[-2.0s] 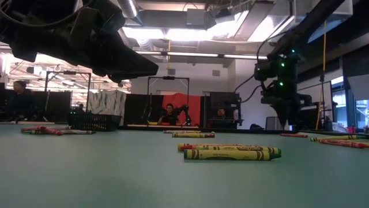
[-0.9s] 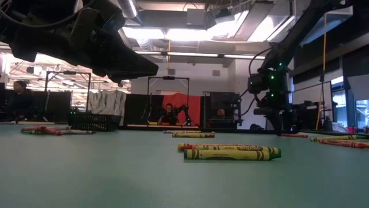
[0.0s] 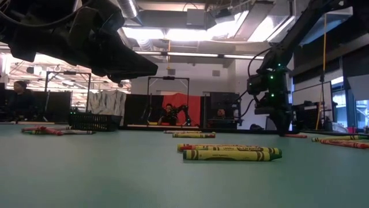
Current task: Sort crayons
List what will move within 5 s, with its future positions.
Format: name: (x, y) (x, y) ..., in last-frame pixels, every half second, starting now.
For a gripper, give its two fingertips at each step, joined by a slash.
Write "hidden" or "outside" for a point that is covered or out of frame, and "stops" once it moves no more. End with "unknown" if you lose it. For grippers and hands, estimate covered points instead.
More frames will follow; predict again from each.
red crayon: (294, 136) (291, 128) (303, 94) (341, 62) hidden hidden hidden hidden hidden hidden hidden
robot's left gripper: (157, 71)/(156, 68) (157, 71)/(156, 68) (157, 71)/(156, 68) (157, 71)/(156, 68) (155, 67)/(153, 64) (156, 65)/(155, 61) (156, 65)/(154, 61) (155, 64)/(153, 59) (149, 61)/(148, 57) (155, 57)/(154, 54) (158, 62)/(157, 60)
robot's right gripper: (285, 137)/(286, 137) (278, 127)/(278, 127) (282, 91)/(282, 91) (316, 59)/(316, 59) outside outside outside outside (337, 85)/(335, 82) (333, 106)/(331, 101) (324, 129)/(323, 125)

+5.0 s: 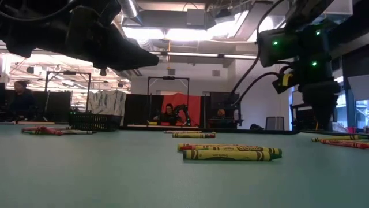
green crayon with yellow wrapper: (334, 138) (323, 131) (313, 124) (296, 113) (253, 87) (210, 61) (199, 63) (189, 66) (187, 66) (146, 68) (121, 88)
robot's left gripper: (158, 62)/(157, 60) (157, 63)/(156, 62) (157, 63)/(156, 62) (161, 67)/(160, 63) (162, 69)/(162, 63) (175, 64)/(176, 58) (197, 60)/(198, 52) (194, 71)/(194, 68) (192, 70)/(192, 69) (148, 77)/(148, 77) (120, 94)/(120, 95)
robot's right gripper: (324, 129)/(323, 125) (318, 144)/(320, 141) (316, 142)/(316, 142) (273, 111)/(273, 111) (227, 70)/(227, 70) (200, 39)/(200, 39) (180, 43)/(180, 44) (179, 40)/(179, 41) (179, 38)/(179, 41) (195, 34)/(188, 48) (197, 41)/(190, 54)

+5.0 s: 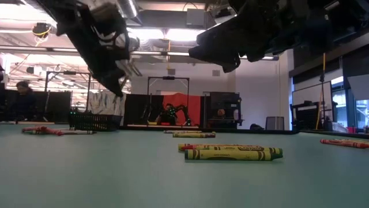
green crayon with yellow wrapper: (121, 88) (106, 97) hidden hidden hidden hidden hidden hidden hidden hidden hidden
robot's left gripper: (120, 94)/(120, 95) (105, 98)/(105, 99) (99, 98)/(100, 99) (102, 101)/(105, 103) (135, 97)/(137, 97) (133, 58)/(130, 53) (119, 63)/(113, 57) (134, 61)/(129, 55) (136, 63)/(131, 58) stops
robot's right gripper: (197, 41)/(190, 54) (197, 46)/(191, 58) (196, 48)/(191, 60) (196, 48)/(191, 59) (196, 48)/(191, 59) (191, 55)/(190, 63) (205, 65)/(208, 71) (268, 84)/(272, 83) (322, 111)/(328, 108) (344, 128)/(352, 125) (349, 143)/(356, 138)

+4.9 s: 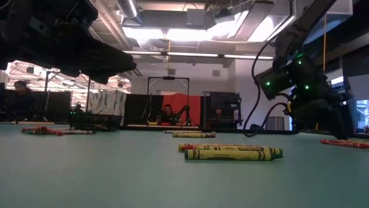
green crayon with yellow wrapper: (351, 141) (351, 141) (351, 141) (346, 138) (318, 125) (262, 105) (206, 85) (179, 67) (165, 64) hidden hidden
robot's left gripper: (136, 65)/(131, 60) (136, 65)/(131, 60) (136, 65)/(131, 60) (136, 65)/(131, 60) (137, 65)/(131, 60) (154, 75)/(153, 71) (182, 77)/(181, 70) (183, 73)/(182, 66) (178, 70)/(178, 69) (127, 91)/(128, 91) (103, 100)/(103, 101)
robot's right gripper: (348, 141)/(356, 137) (347, 144)/(350, 142) (344, 144)/(345, 144) (337, 140)/(337, 140) (303, 120)/(303, 120) (237, 85)/(237, 85) (189, 61)/(189, 62) (179, 45)/(179, 46) (181, 37)/(181, 45) (194, 34)/(187, 52) (193, 51)/(186, 68)

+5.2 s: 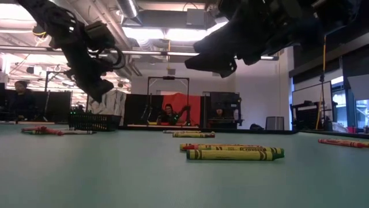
red crayon: (344, 143) (344, 143) (344, 143) (344, 143) (344, 143) (344, 143) (344, 143) (341, 143) (337, 143) (335, 134) (345, 99)
robot's left gripper: (99, 100)/(100, 100) (97, 99)/(99, 100) (128, 95)/(130, 94) (146, 61)/(144, 57) (129, 65)/(126, 59) (131, 78)/(127, 73) (131, 78)/(128, 73) (131, 78)/(128, 73) (131, 78)/(128, 73) (132, 76)/(128, 71) (134, 70)/(131, 64)
robot's right gripper: (194, 48)/(187, 65) (194, 49)/(187, 65) (193, 50)/(186, 66) (203, 50)/(197, 65) (255, 72)/(255, 81) (311, 105)/(319, 108) (331, 120)/(342, 126) (345, 146)/(351, 145) (341, 149)/(344, 148) (336, 139)/(336, 139) outside

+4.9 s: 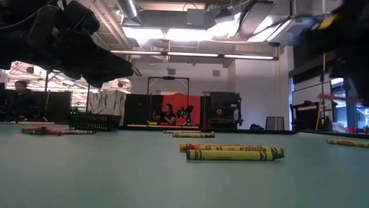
green crayon with yellow wrapper: (351, 143) (351, 143) (351, 143) (351, 143) (351, 143) (351, 143) (350, 143) (338, 138) (319, 130) (290, 118) (250, 116)
dark-tipped crayon with yellow wrapper: hidden hidden hidden hidden hidden hidden hidden hidden hidden (352, 143) (343, 143)
robot's left gripper: (134, 72)/(131, 66) (137, 63)/(133, 56) (137, 63)/(133, 56) (137, 63)/(133, 56) (137, 63)/(133, 56) (137, 63)/(133, 56) (137, 63)/(134, 56) (137, 63)/(133, 57) (137, 63)/(133, 57) (137, 63)/(134, 57) (149, 71)/(147, 62)
robot's right gripper: outside outside outside outside (363, 122)/(365, 121) (344, 140)/(347, 139) (344, 140)/(346, 138) (349, 150)/(351, 149) (345, 146)/(344, 145) (278, 115)/(278, 115) (241, 112)/(241, 112)

